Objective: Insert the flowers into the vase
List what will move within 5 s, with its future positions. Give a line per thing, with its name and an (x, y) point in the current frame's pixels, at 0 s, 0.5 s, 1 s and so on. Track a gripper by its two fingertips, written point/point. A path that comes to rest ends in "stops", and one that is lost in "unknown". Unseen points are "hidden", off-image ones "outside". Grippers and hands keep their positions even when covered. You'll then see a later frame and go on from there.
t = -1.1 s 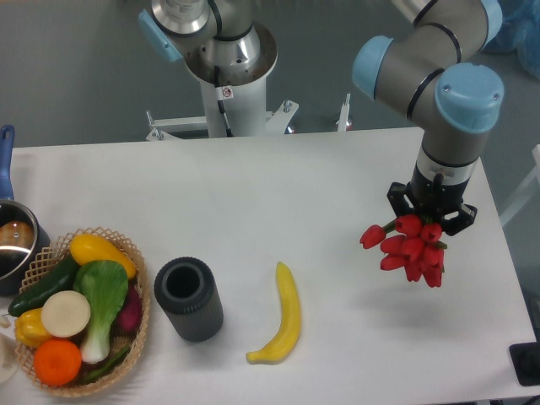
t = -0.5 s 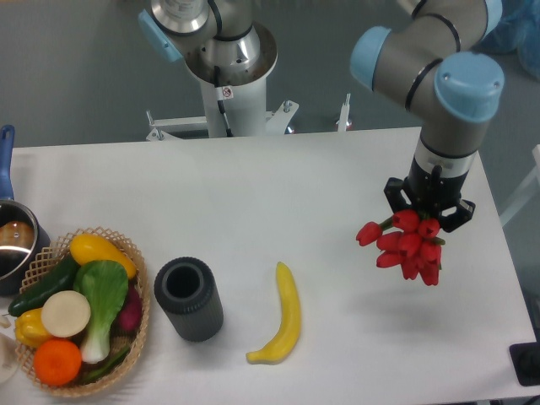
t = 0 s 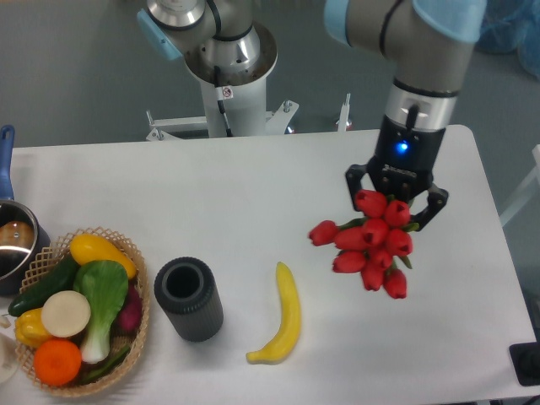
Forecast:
red tulip bouquet: (371, 239) (303, 224) (234, 210) (214, 184) (198, 183) (189, 217) (174, 241) (165, 256) (156, 260) (151, 256) (143, 260)
dark gray ribbed vase: (189, 300) (189, 300) (189, 300) (189, 300) (189, 300) (189, 300) (189, 300) (189, 300) (185, 301) (176, 303) (173, 302)
gripper: (381, 237)/(381, 237) (292, 258)/(292, 258) (209, 247)/(207, 245) (208, 194)/(205, 190) (186, 208)/(182, 202) (182, 239)/(178, 232) (166, 259)/(160, 250) (163, 269)/(155, 255) (174, 287)/(152, 249) (195, 290)/(166, 243) (223, 289)/(190, 244)

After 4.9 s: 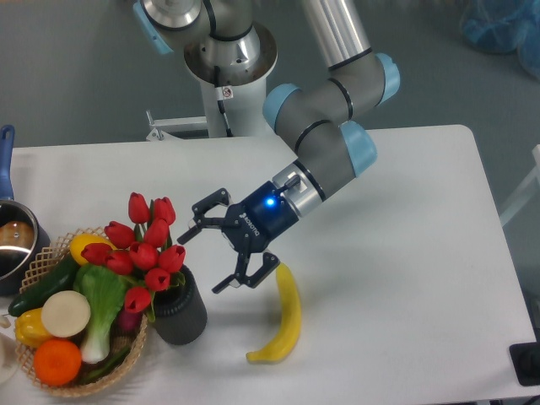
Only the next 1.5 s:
gripper: (214, 290)/(182, 244) (274, 275)/(235, 236) (363, 258)/(315, 232) (419, 236)/(371, 219)

